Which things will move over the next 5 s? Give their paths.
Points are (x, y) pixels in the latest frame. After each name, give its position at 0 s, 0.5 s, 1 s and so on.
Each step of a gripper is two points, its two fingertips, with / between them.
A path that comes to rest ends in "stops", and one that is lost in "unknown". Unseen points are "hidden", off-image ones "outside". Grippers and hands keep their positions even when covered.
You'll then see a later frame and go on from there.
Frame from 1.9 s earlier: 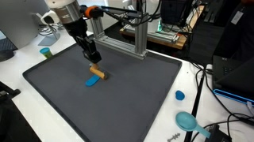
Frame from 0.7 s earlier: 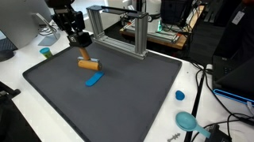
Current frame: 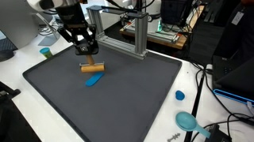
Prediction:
wooden roller with black mount: (90, 58) (87, 57) (84, 56) (92, 58) (94, 59) (90, 60) (89, 63) (90, 65) stops
gripper: (81, 49)/(91, 49) (78, 50)/(88, 48) (74, 46)/(83, 42) (84, 50)/(91, 44) (87, 51)/(93, 46) (83, 53)/(90, 48) (82, 56)/(89, 51) (83, 59)/(90, 53) stops

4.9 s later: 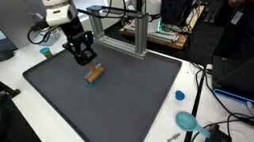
wooden roller with black mount: (91, 66) (91, 66) (93, 67) (96, 69) (95, 68) (91, 63) (93, 66) (92, 66) stops
gripper: (84, 60)/(91, 54) (84, 59)/(90, 54) (84, 59)/(91, 54) (91, 63)/(97, 57) (86, 57)/(93, 52) (85, 55)/(92, 50) (85, 60)/(93, 55) stops

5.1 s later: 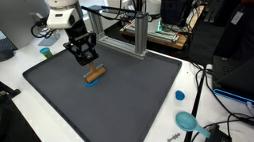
wooden roller with black mount: (91, 66) (89, 65) (88, 63) (87, 61) (89, 44) (93, 27) (120, 21) (125, 21) (120, 19) (119, 16) (125, 16)
gripper: (84, 59)/(92, 55) (84, 59)/(92, 55) (83, 59)/(91, 54) (80, 56)/(88, 52) (81, 47)/(89, 43) (82, 14)/(92, 11) (114, 7)/(124, 5) (117, 9)/(127, 8) (110, 8)/(117, 9) (112, 1)/(119, 2) (118, 3)/(125, 3)

